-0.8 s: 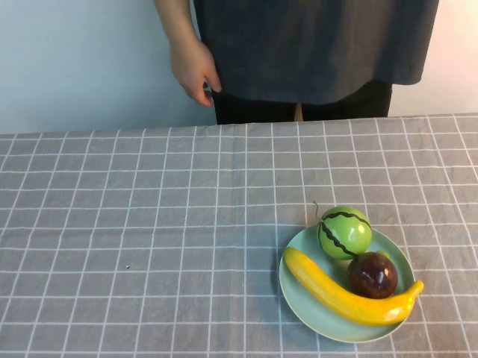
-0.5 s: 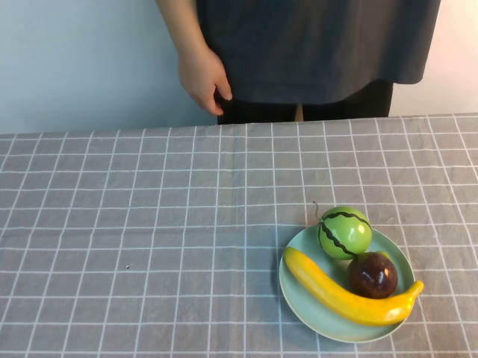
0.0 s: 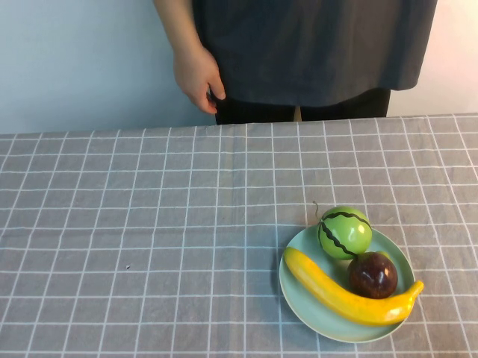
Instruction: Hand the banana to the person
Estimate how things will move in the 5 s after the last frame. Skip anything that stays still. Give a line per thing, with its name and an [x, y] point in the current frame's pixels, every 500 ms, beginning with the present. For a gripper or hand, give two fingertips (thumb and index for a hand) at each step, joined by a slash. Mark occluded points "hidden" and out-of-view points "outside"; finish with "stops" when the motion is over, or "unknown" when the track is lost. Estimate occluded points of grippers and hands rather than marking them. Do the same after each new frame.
yellow banana: [349, 298] [349, 298] [349, 298] [349, 298] [349, 298] [349, 298] [349, 298] [349, 298] [349, 298] [350, 291] [393, 267]
dark purple round fruit: [372, 275] [372, 275] [372, 275] [372, 275] [372, 275] hidden [374, 276] [377, 276] [381, 274] [384, 273] [390, 275]
black robot gripper: outside outside outside outside outside [340, 325]/[340, 283] [325, 322]/[330, 284] [315, 316]/[326, 284] [315, 319]/[329, 287] [310, 314]/[326, 282] [346, 284]/[361, 249]
human hand: [223, 98]/[214, 112] [223, 98]/[214, 113] [224, 99]/[216, 114] [224, 99]/[216, 114] [224, 99]/[216, 114] [224, 99]/[216, 114] [222, 98]/[214, 114] [222, 99]/[214, 115] [225, 108]/[217, 124] [179, 151]/[206, 186] [152, 178]/[202, 227]

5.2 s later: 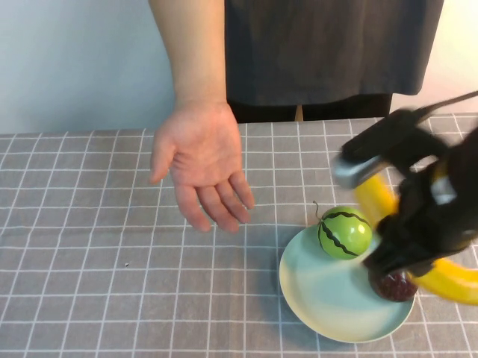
yellow banana: [421, 254] [405, 140] [256, 131] [236, 140] [223, 133] [210, 127] [203, 124] [195, 136] [180, 153] [170, 163] [166, 179]
black robot gripper: [371, 268]/[386, 230] [366, 177]/[380, 131] [225, 191]/[221, 139] [228, 208]/[222, 157] [276, 199]/[276, 143] [324, 190]/[330, 128] [409, 233]/[406, 164] outside outside outside outside
human hand: [154, 180]/[205, 229] [168, 177]/[226, 226] [177, 169]/[241, 217] [157, 168]/[222, 207] [152, 166]/[215, 177] [146, 163]/[208, 148] [141, 160]/[201, 143] [133, 171]/[190, 158] [118, 187]/[173, 176] [107, 198]/[163, 188] [118, 193]/[156, 212]

